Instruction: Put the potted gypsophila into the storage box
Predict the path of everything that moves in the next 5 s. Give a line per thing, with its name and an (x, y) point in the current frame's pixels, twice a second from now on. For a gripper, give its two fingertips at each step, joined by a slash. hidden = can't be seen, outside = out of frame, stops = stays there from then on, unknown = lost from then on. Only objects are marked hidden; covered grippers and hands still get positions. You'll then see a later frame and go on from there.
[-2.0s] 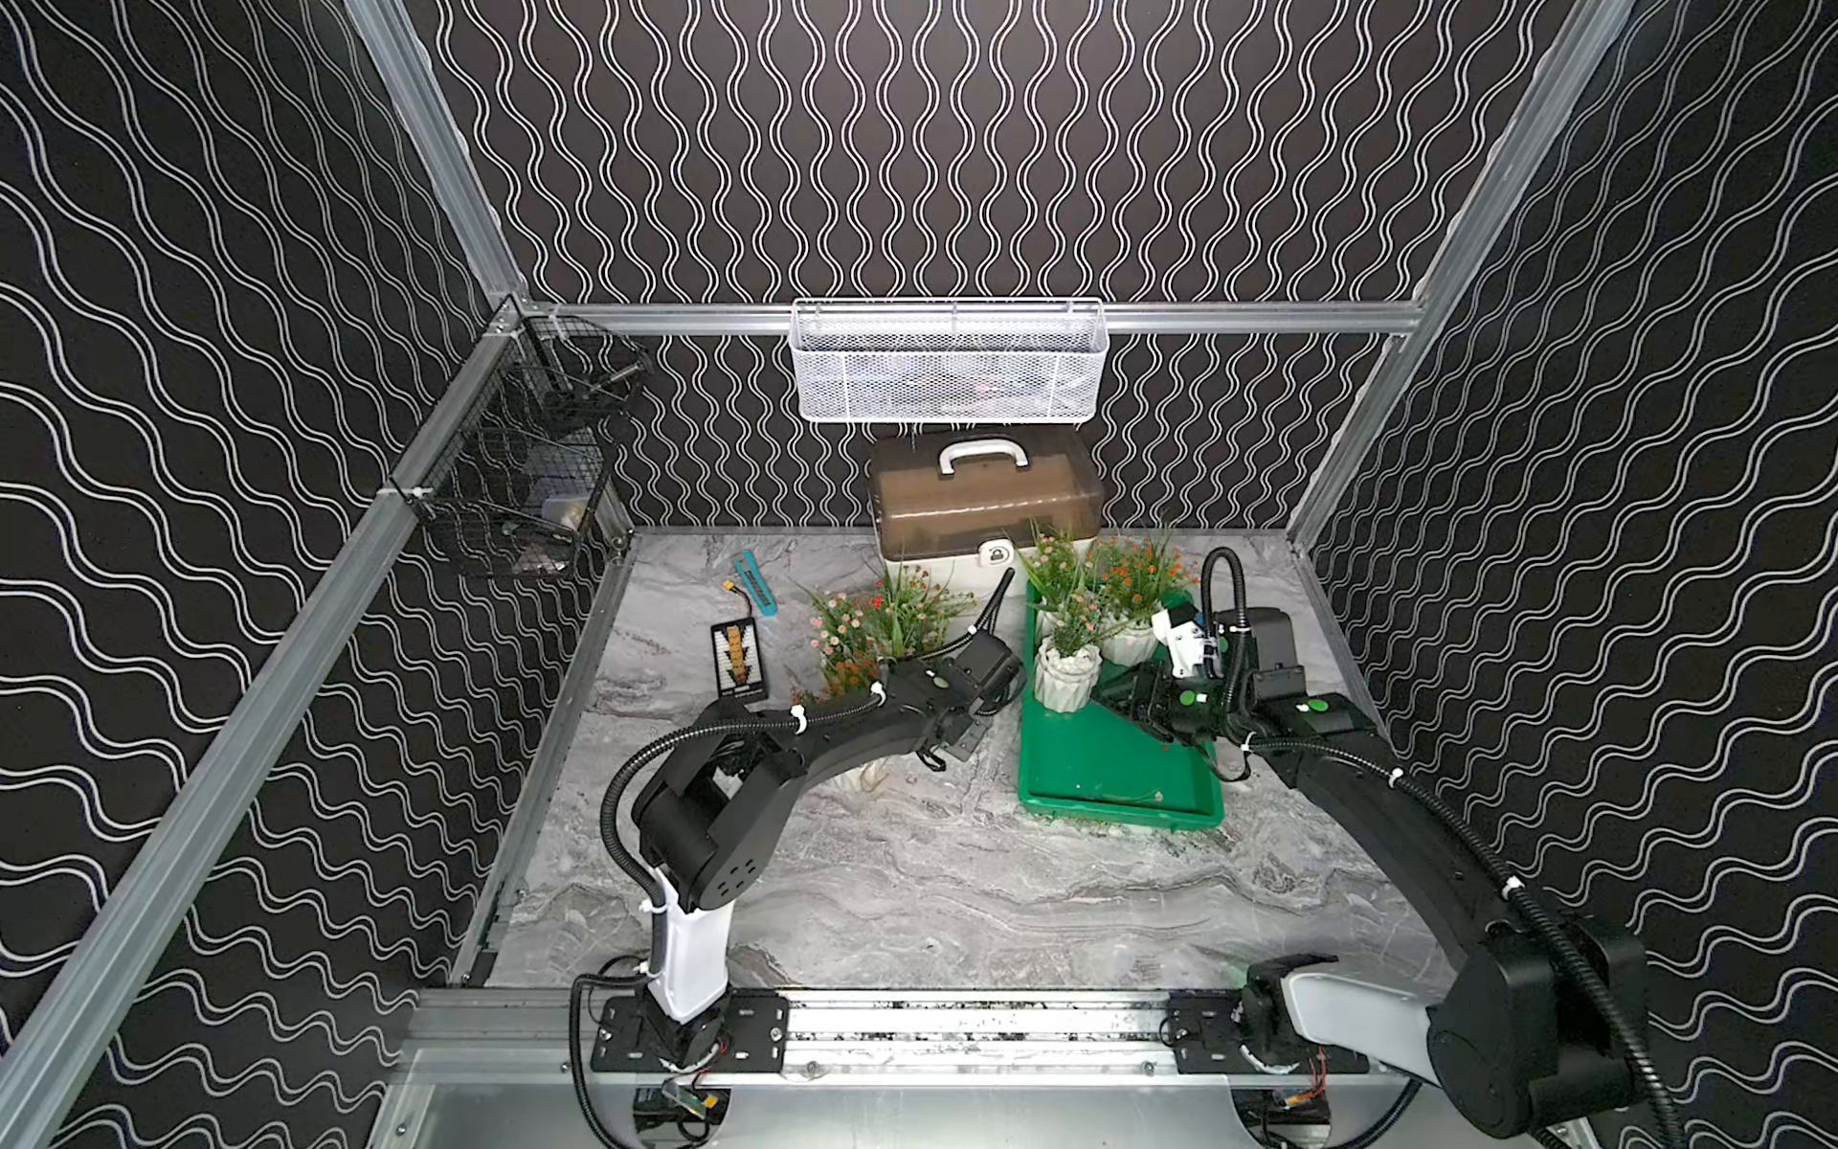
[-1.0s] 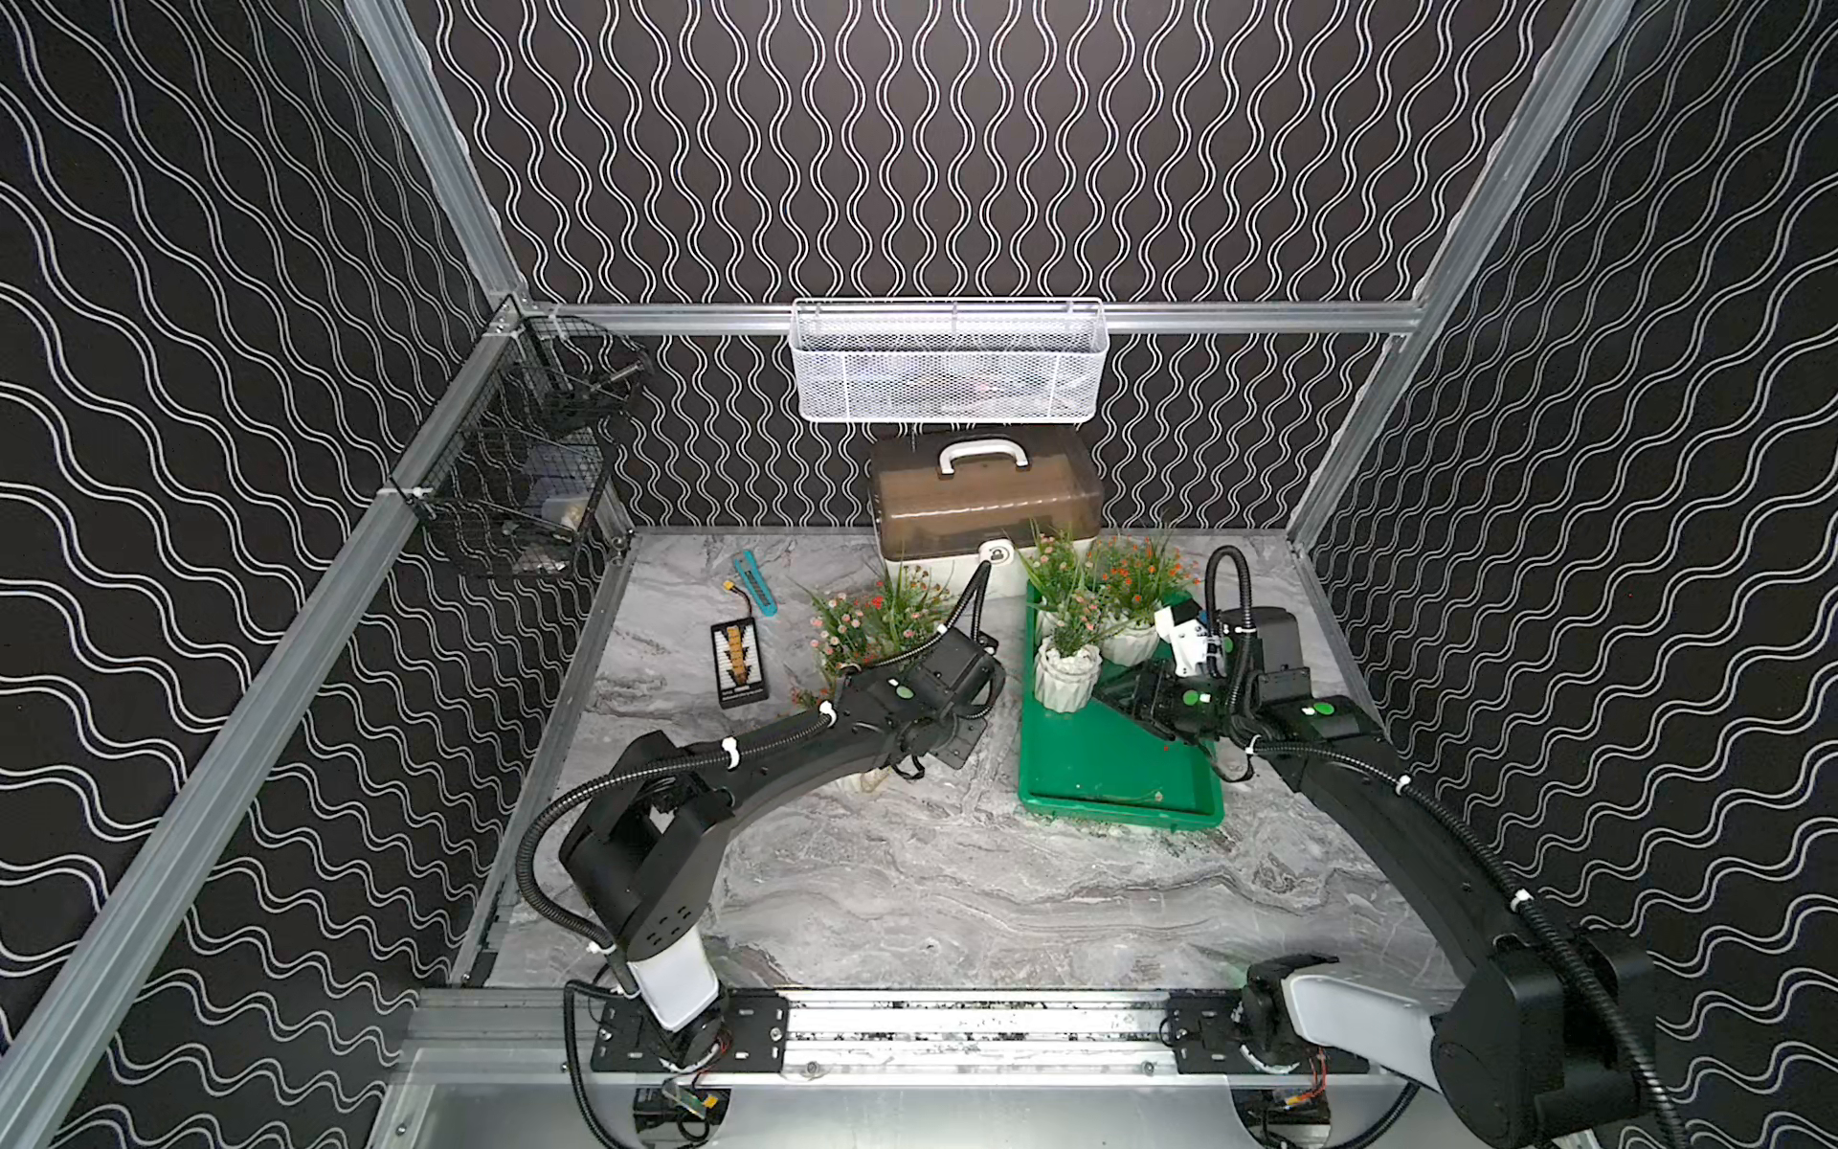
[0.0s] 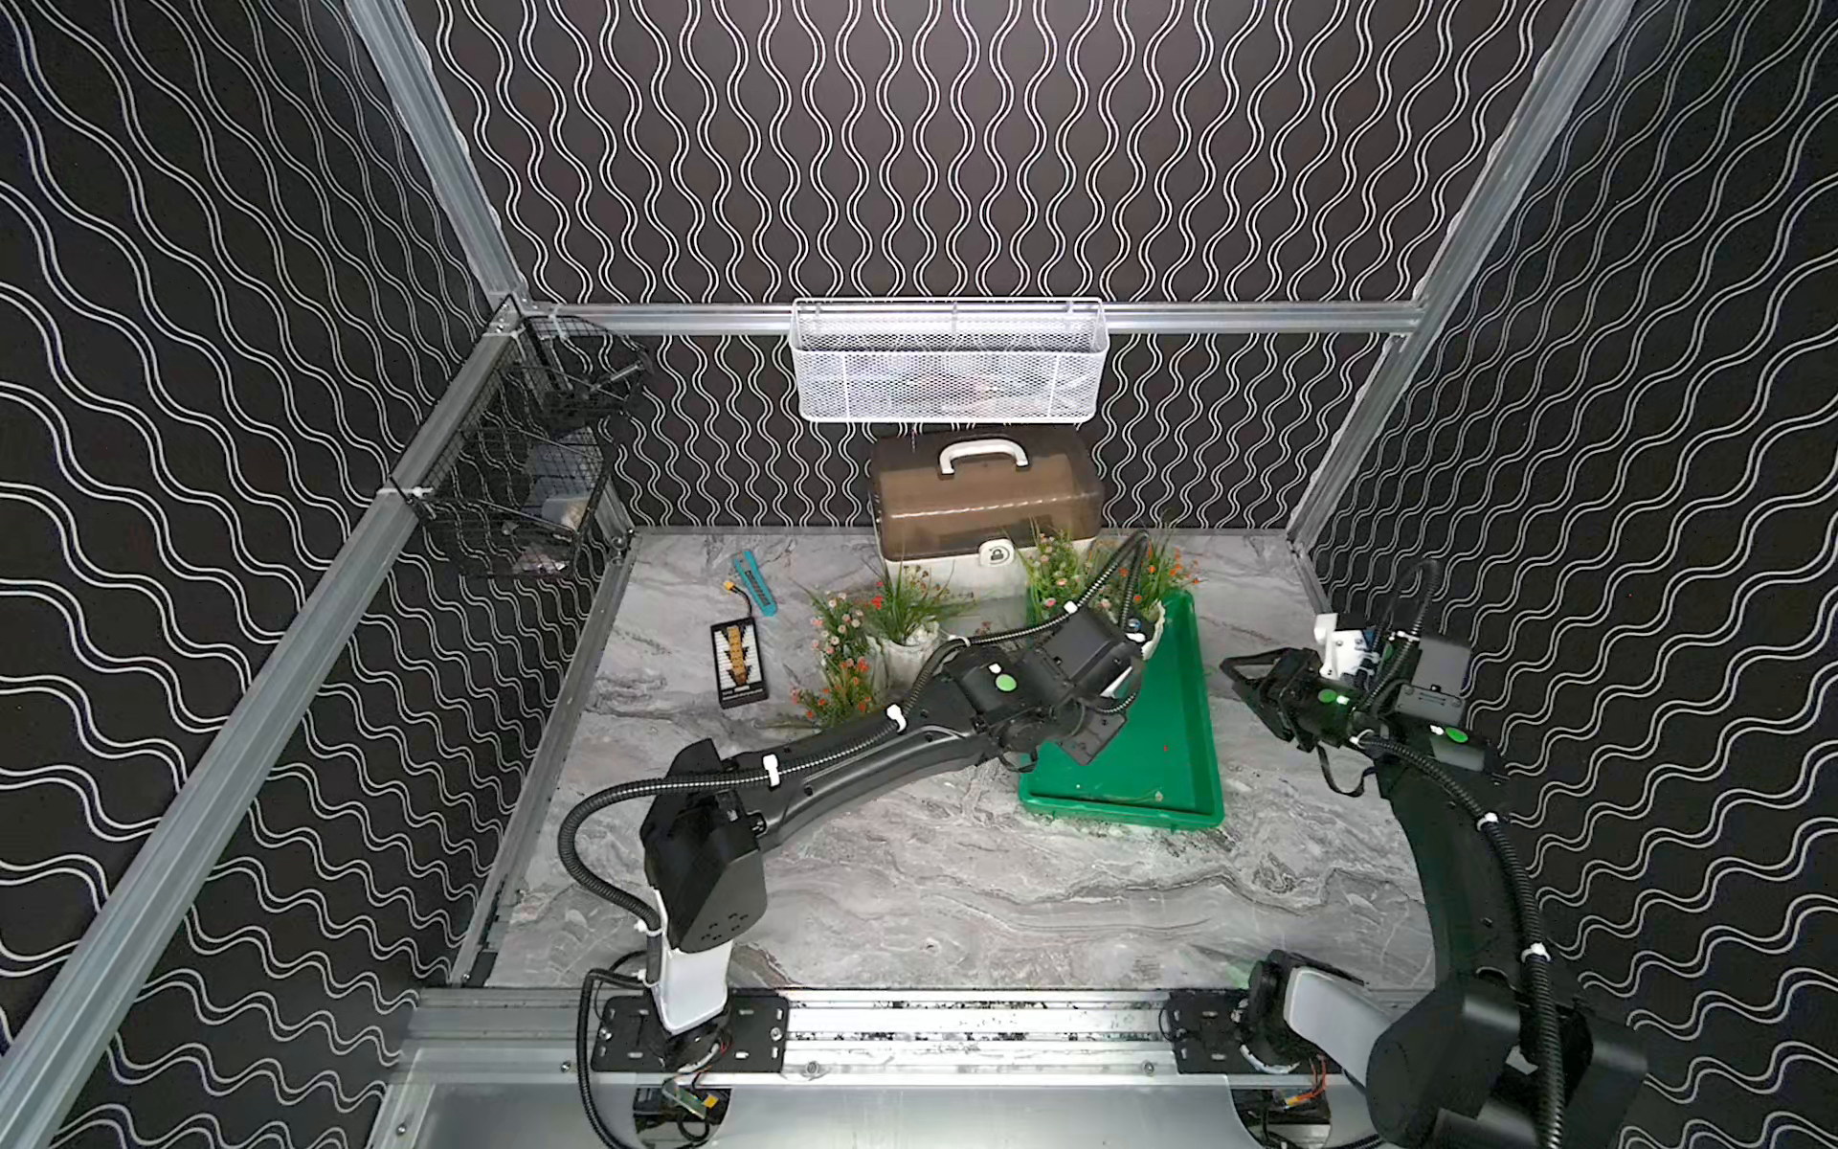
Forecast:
white potted orange-flowered plant: (1034, 687) (1106, 703) (1134, 698) (1143, 686) (1143, 670) stops
robot's left gripper: (1090, 702)/(1096, 708) (1147, 741)/(1152, 748) (1177, 729)/(1181, 736) (1178, 715)/(1181, 721) (1162, 703)/(1166, 709) (1157, 693)/(1160, 699) (1150, 674)/(1163, 697) (1144, 663)/(1162, 693) (1117, 655)/(1147, 692) (953, 710)/(991, 741) (869, 740)/(913, 763)
robot's right gripper: (1224, 664)/(1234, 682) (1248, 653)/(1254, 674) (1245, 655)/(1251, 675) (1245, 656)/(1251, 676) (1244, 658)/(1251, 678) (1245, 658)/(1251, 677) (1245, 657)/(1251, 676) (1247, 658)/(1253, 677) (1231, 657)/(1240, 676) (1133, 659)/(1147, 672) (1056, 676)/(1076, 684)

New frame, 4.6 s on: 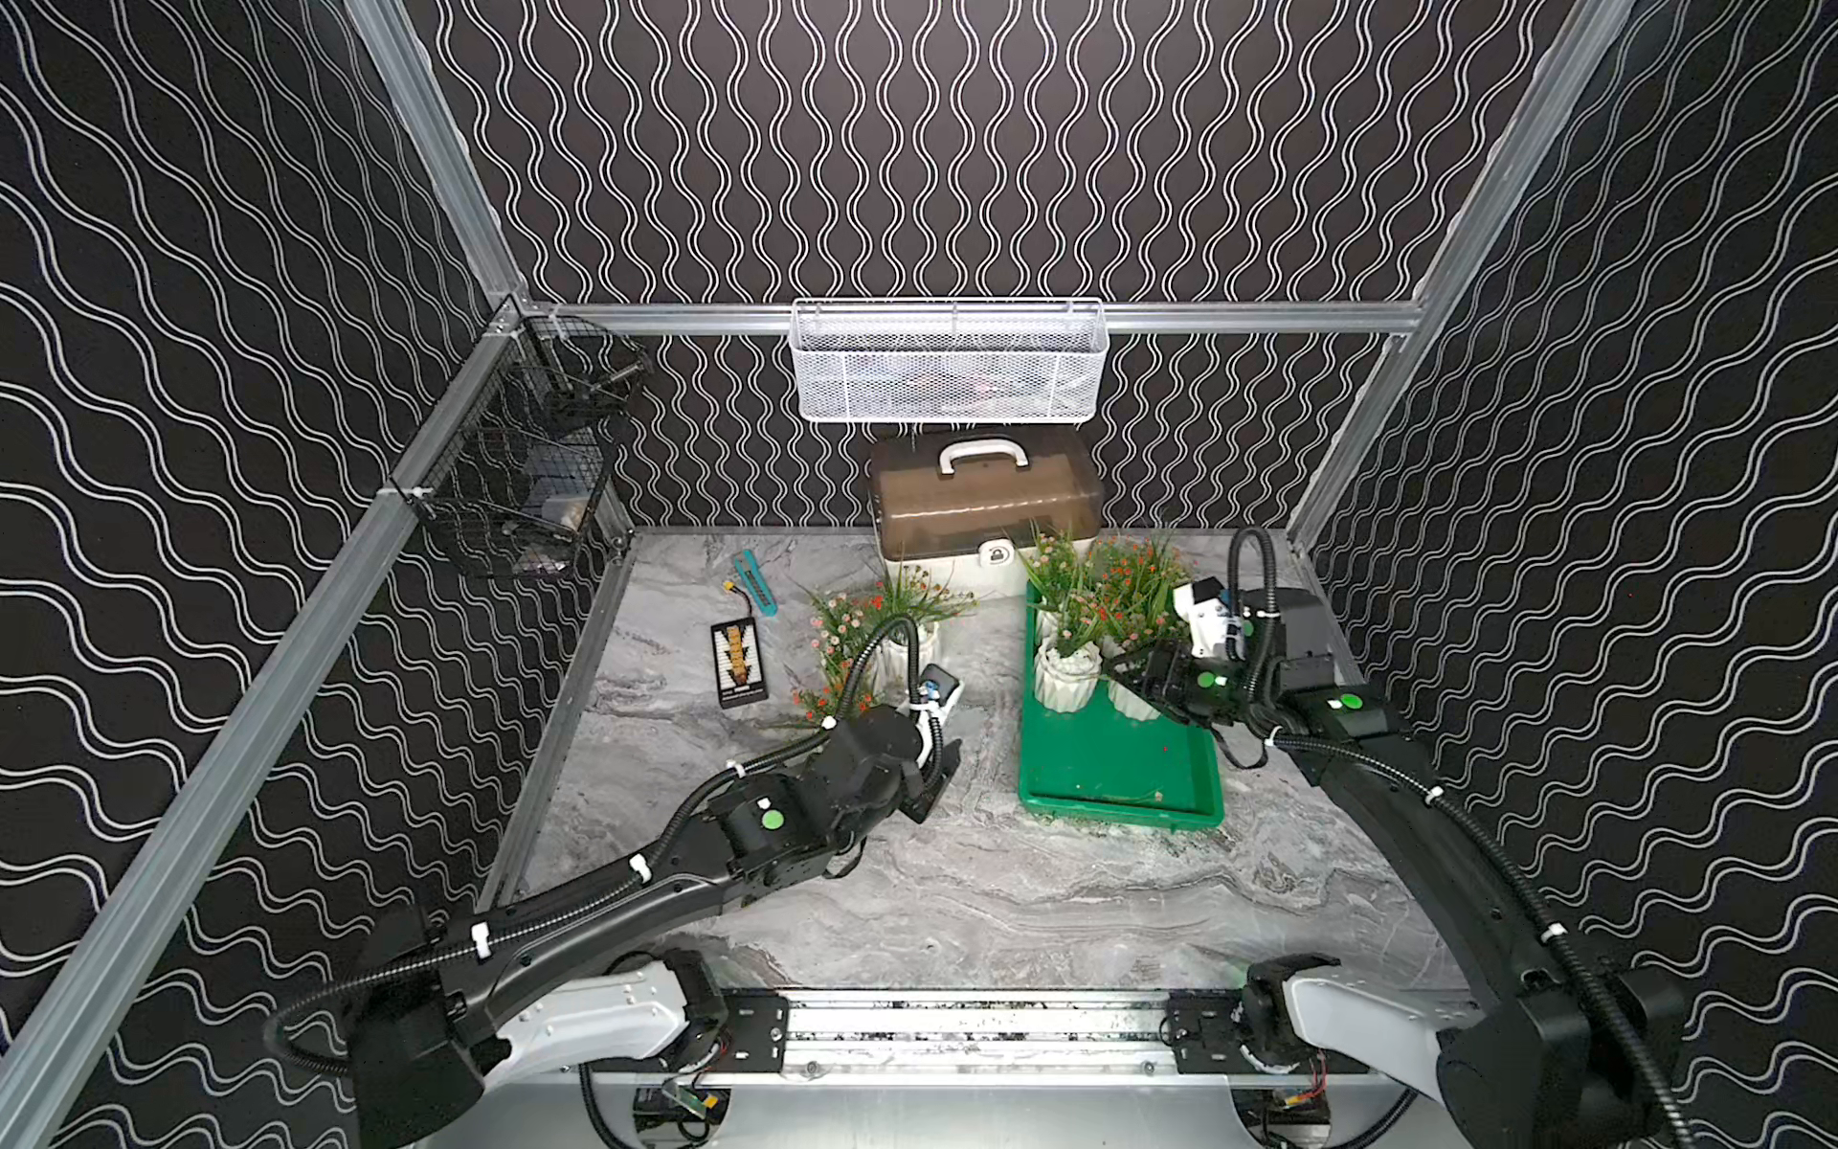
robot's left gripper: (919, 716)/(958, 744) (860, 747)/(905, 770) (841, 738)/(890, 760) (836, 772)/(878, 783) (807, 804)/(851, 811) (822, 766)/(867, 772) (833, 753)/(871, 757) (834, 756)/(874, 761) (838, 760)/(876, 766) stops
robot's right gripper: (1106, 665)/(1121, 676) (1053, 679)/(1073, 686) (1002, 668)/(1022, 675) (993, 665)/(1014, 671) (968, 646)/(988, 653) (941, 628)/(958, 637) (931, 629)/(948, 636) (927, 628)/(946, 634) (921, 635)/(937, 638) (929, 635)/(937, 636) (939, 644)/(944, 645)

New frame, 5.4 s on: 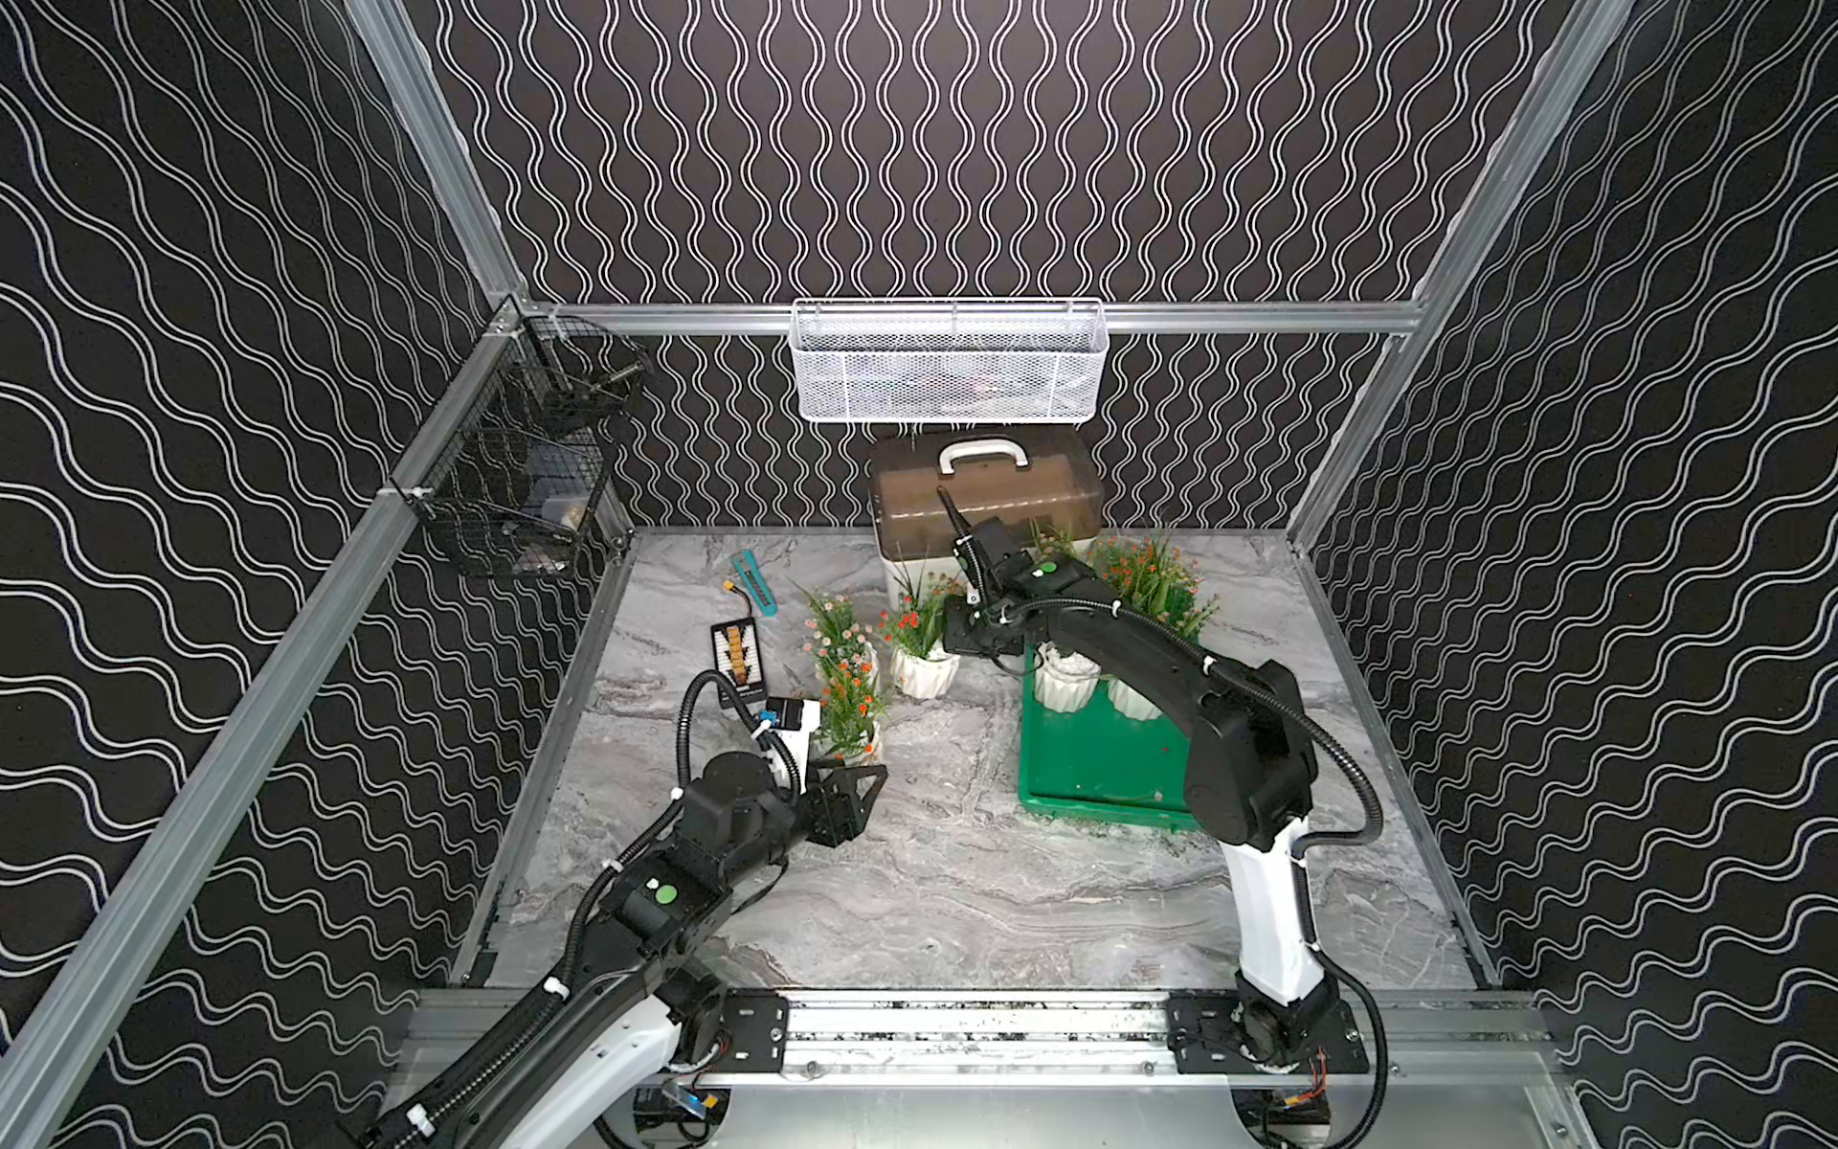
white potted red-flowered plant: (922, 641) (942, 646) (979, 661) (1044, 672) (1081, 682) (1086, 695) (1086, 708) (1076, 714) stops
robot's left gripper: (846, 765)/(886, 772) (857, 745)/(897, 752) (882, 738)/(917, 749) (941, 770)/(978, 801) stops
robot's right gripper: (952, 641)/(957, 642) (977, 646)/(982, 647) (1012, 658)/(1018, 659) (1089, 671)/(1094, 672) (1119, 687)/(1124, 689) (1121, 695)/(1125, 696) (1119, 708)/(1124, 709) (1107, 716)/(1112, 717) stops

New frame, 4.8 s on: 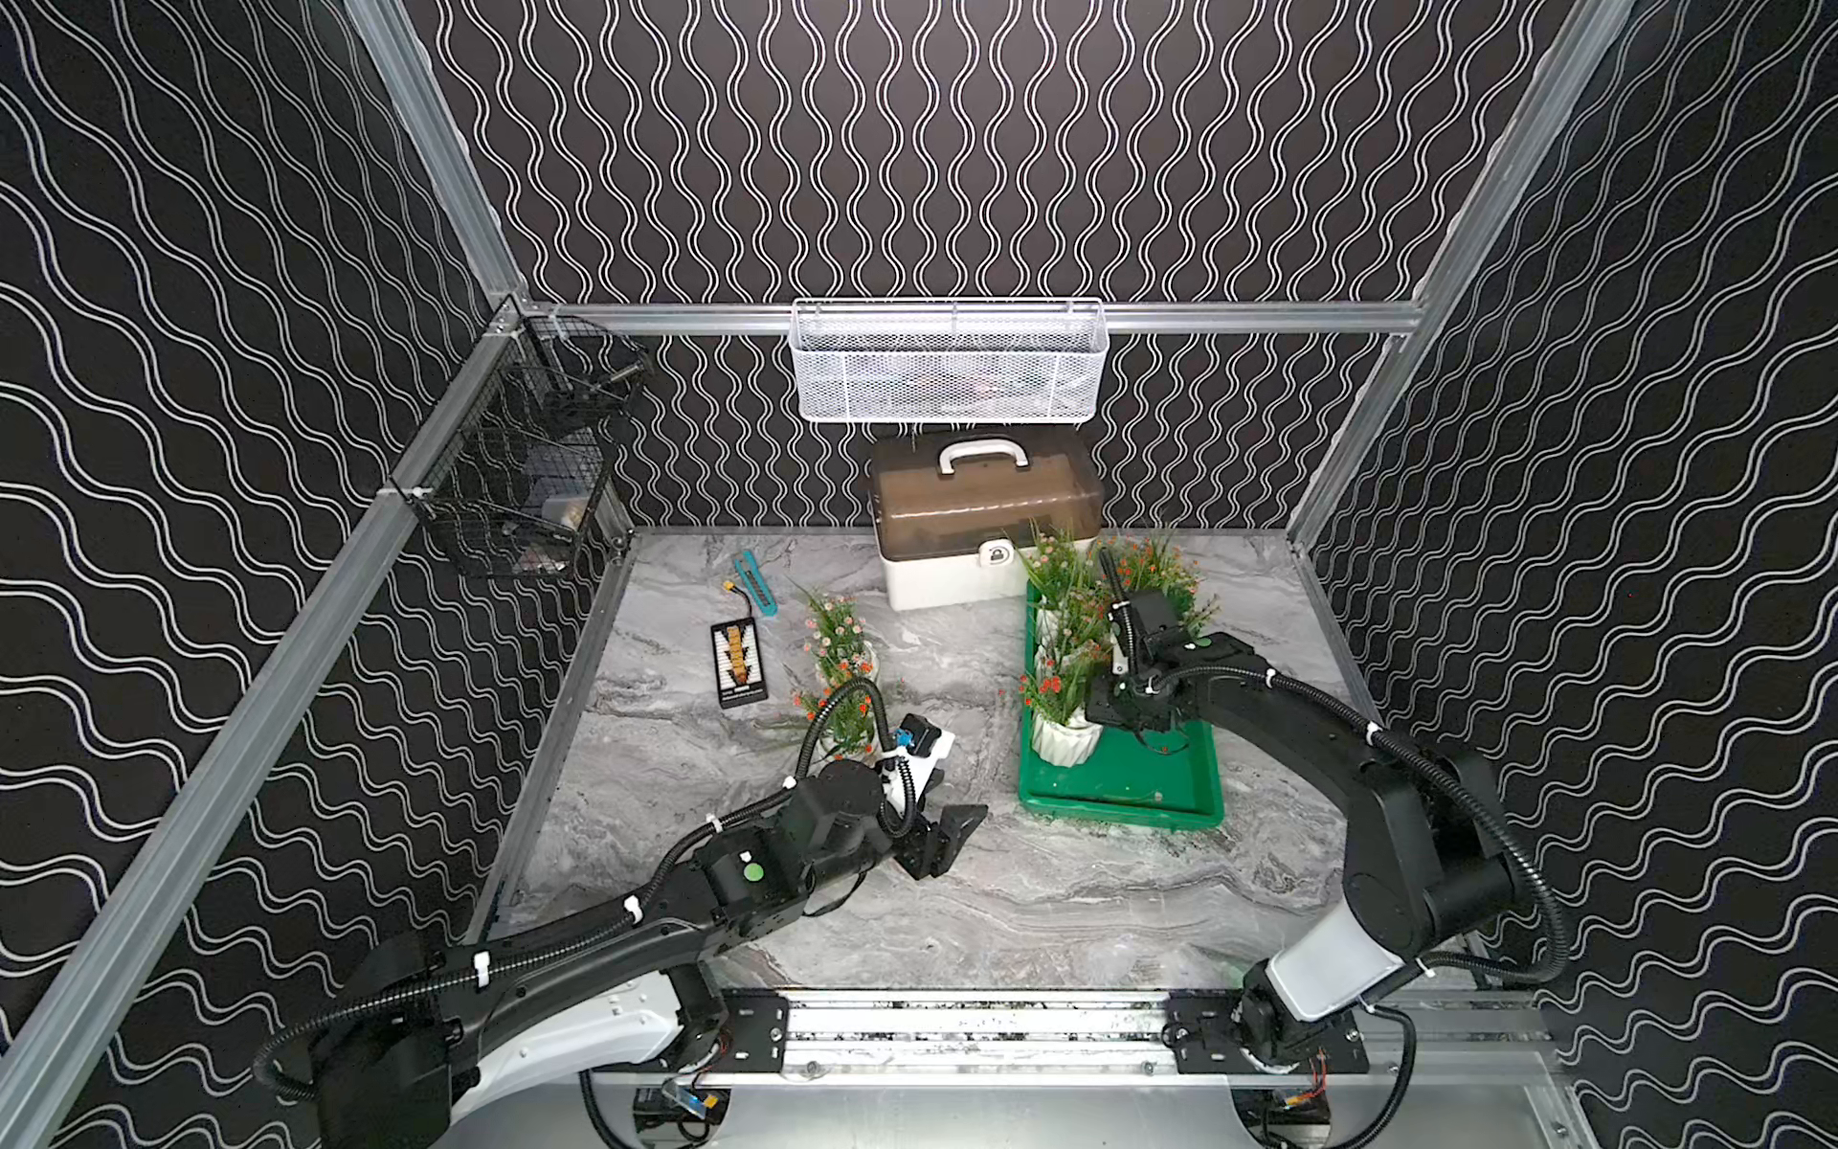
robot's left gripper: (945, 777)/(986, 812) (942, 777)/(984, 811) (941, 776)/(982, 810) (914, 764)/(959, 795) (857, 764)/(910, 788) (798, 790)/(855, 803) (776, 794)/(837, 806) stops
robot's right gripper: (1097, 710)/(1102, 711) (1089, 709)/(1099, 711) (1092, 692)/(1113, 697) (1111, 676)/(1134, 683) (1040, 682)/(1056, 684) (942, 711)/(961, 710) (903, 734)/(924, 733) (868, 728)/(889, 727) stops

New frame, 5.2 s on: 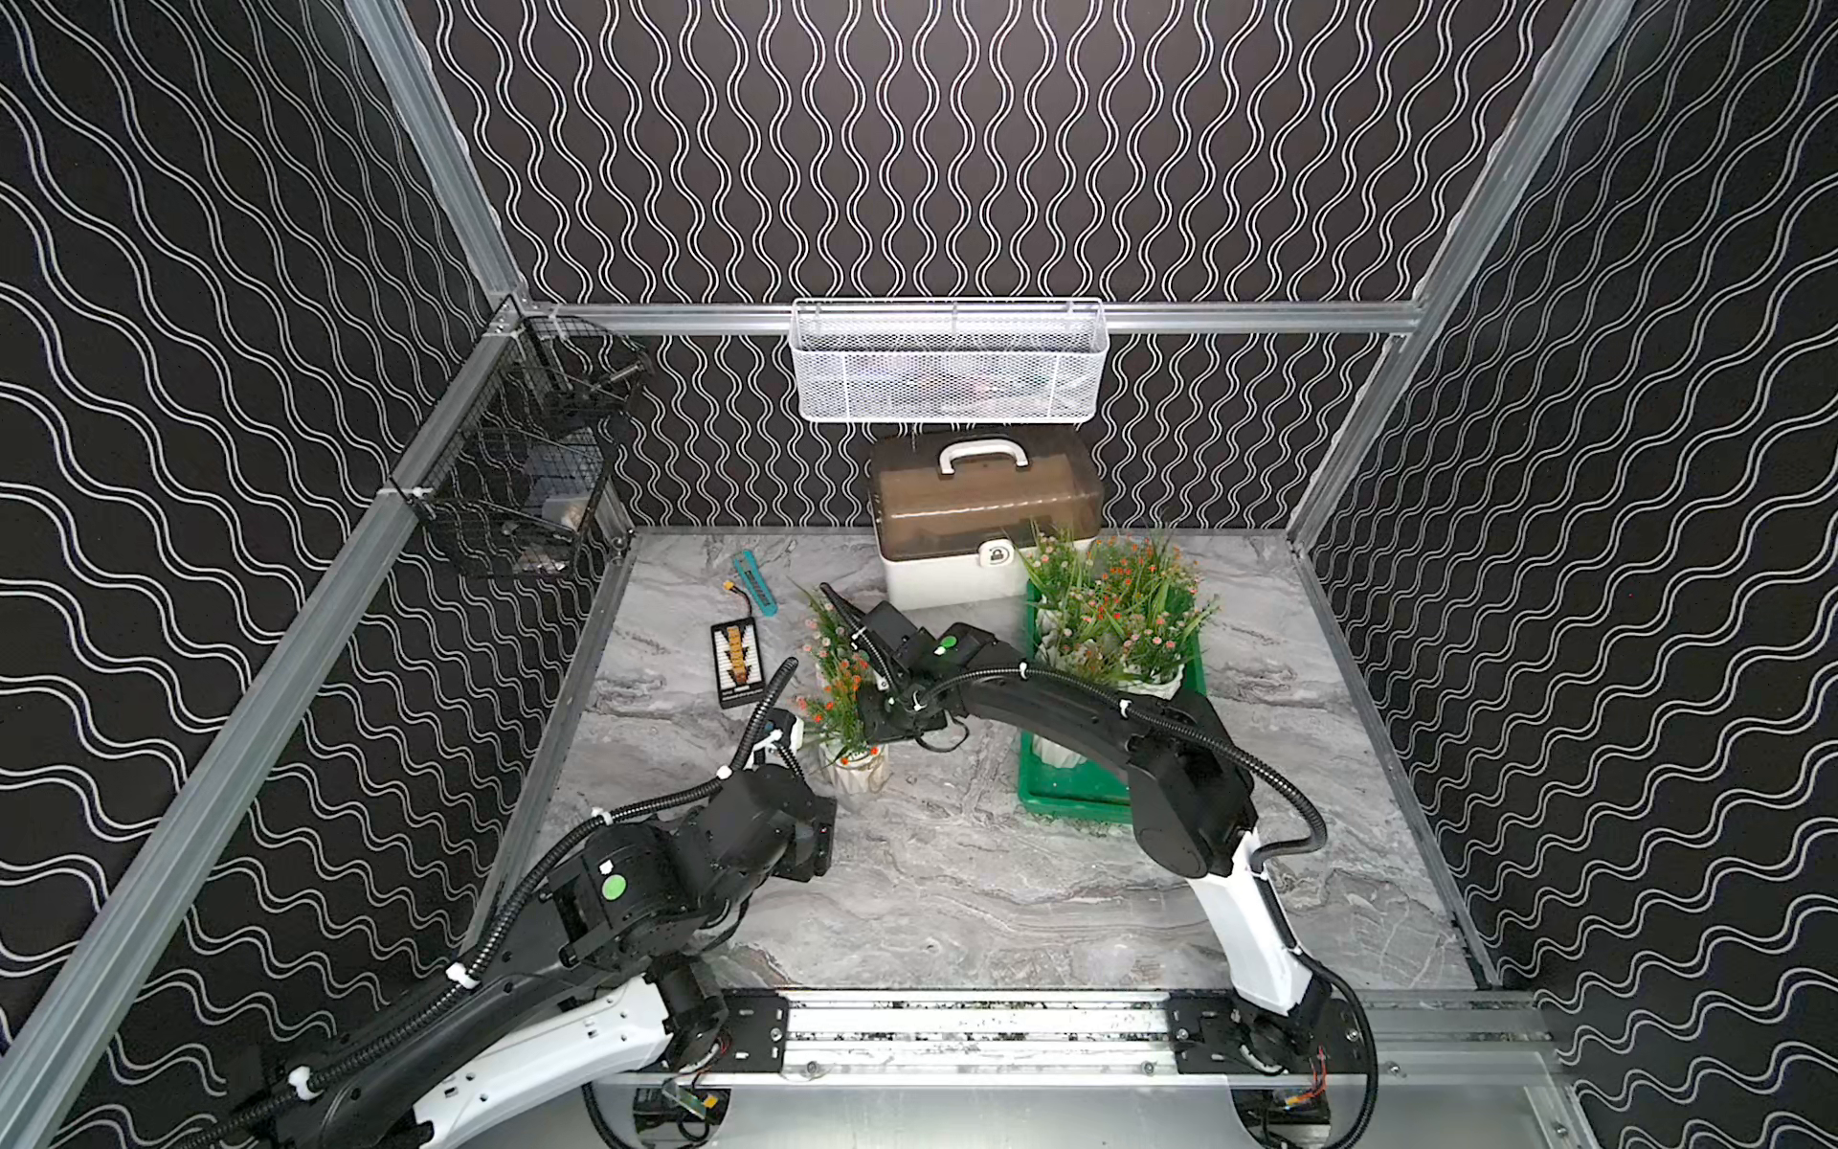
white potted orange-flowered plant: (850, 730) (857, 730) (872, 724) (895, 717) (961, 705) (1054, 686) (1123, 679) (1164, 689) (1179, 710) (1171, 714) (1166, 719)
robot's left gripper: (772, 795)/(835, 807) (778, 795)/(841, 807) (791, 797)/(852, 815) (804, 794)/(864, 816) (840, 785)/(897, 810) (875, 778)/(929, 805) (916, 769)/(967, 800) (935, 772)/(983, 805) (935, 774)/(982, 812) stops
robot's right gripper: (875, 729)/(880, 728) (883, 728)/(888, 727) (899, 725)/(904, 724) (922, 716)/(927, 715) (989, 703)/(994, 703) (1088, 688)/(1093, 689) (1163, 688)/(1169, 690) (1203, 695)/(1209, 697) (1213, 719)/(1219, 722) (1200, 722)/(1205, 725) (1198, 727)/(1202, 730)

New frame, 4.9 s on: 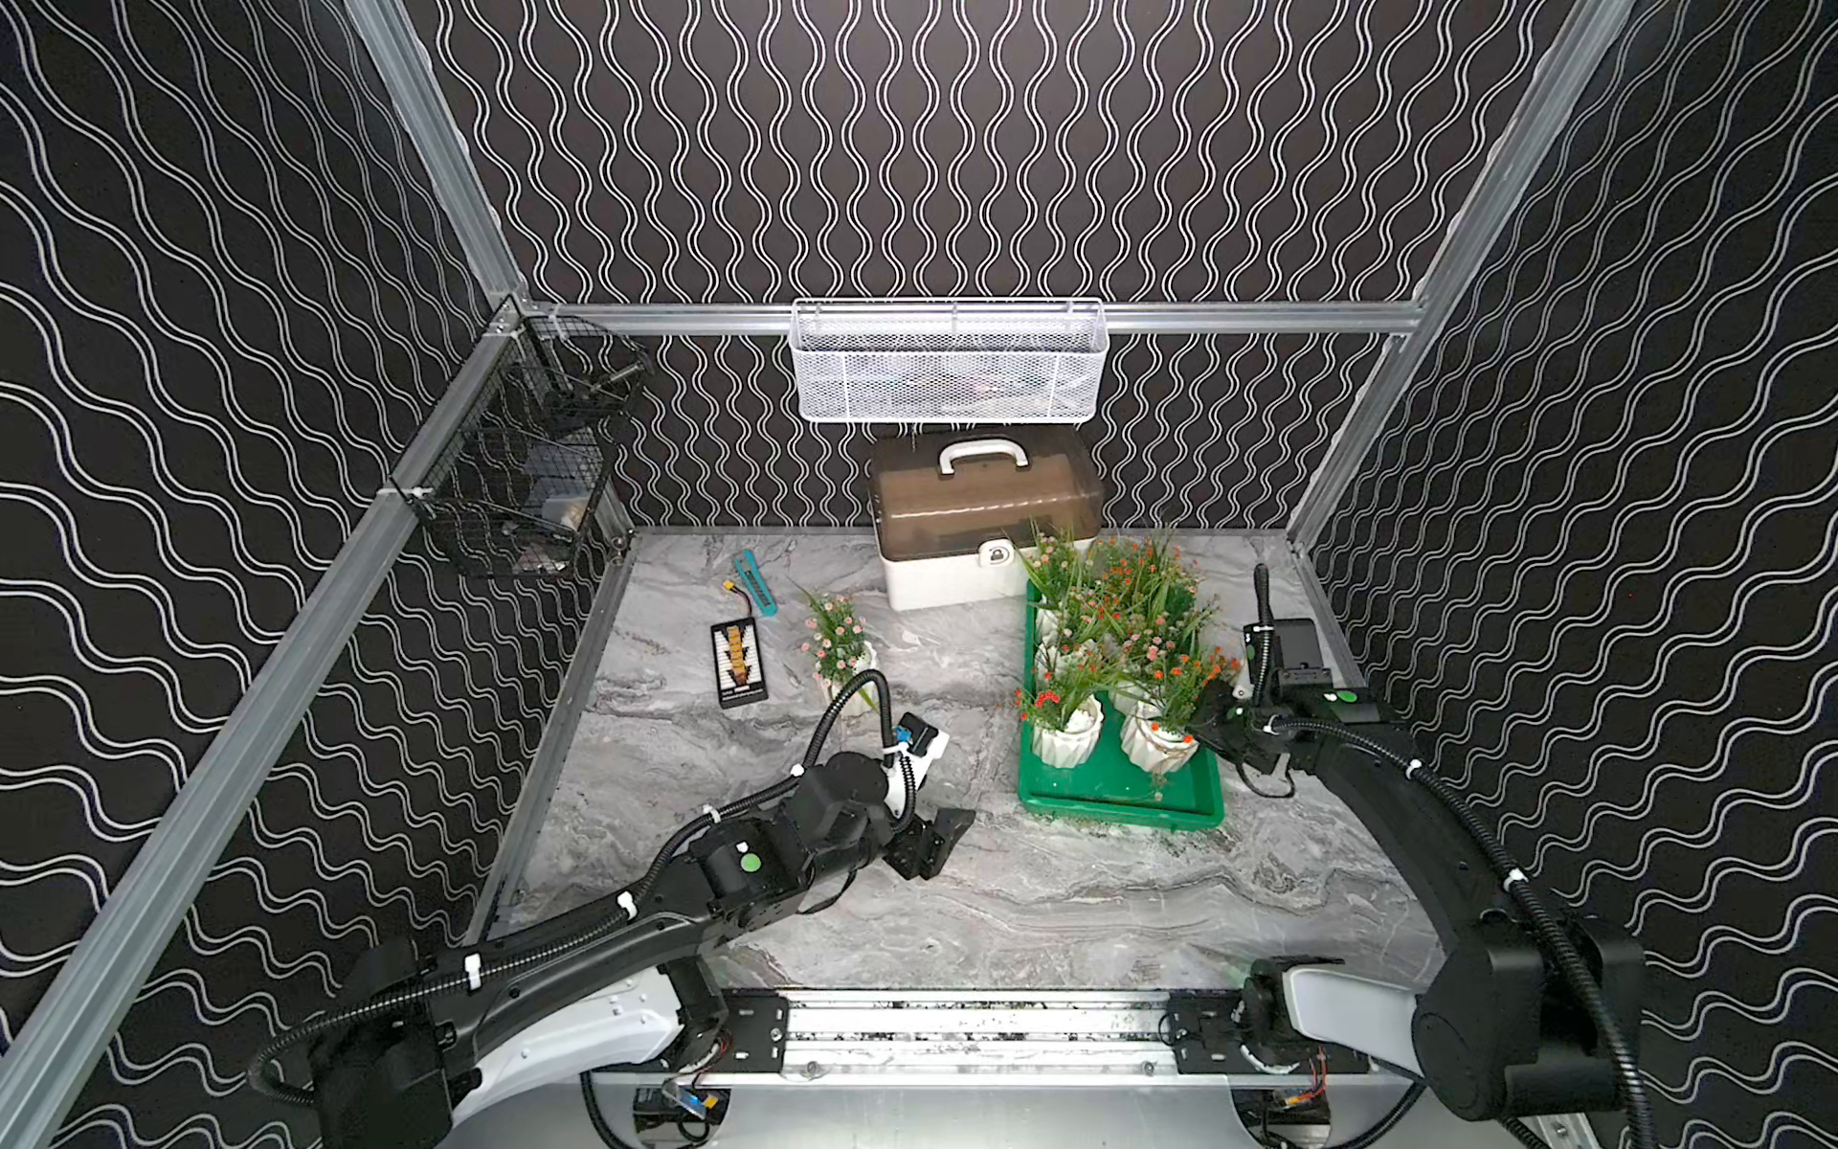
robot's left gripper: (926, 781)/(973, 817) (920, 777)/(968, 813) (918, 777)/(966, 813) (915, 777)/(963, 812) (913, 775)/(962, 811) (902, 770)/(953, 803) (871, 758)/(927, 784) (876, 697)/(933, 715) (872, 664)/(919, 677) (866, 660)/(906, 671) (865, 663)/(900, 674)
robot's right gripper: (1197, 727)/(1201, 730) (1197, 732)/(1201, 734) (1200, 737)/(1205, 740) (1198, 741)/(1202, 744) (1192, 735)/(1206, 744) (1198, 715)/(1221, 731) (1174, 703)/(1191, 713) (1156, 698)/(1170, 706) (1150, 701)/(1164, 709) stops

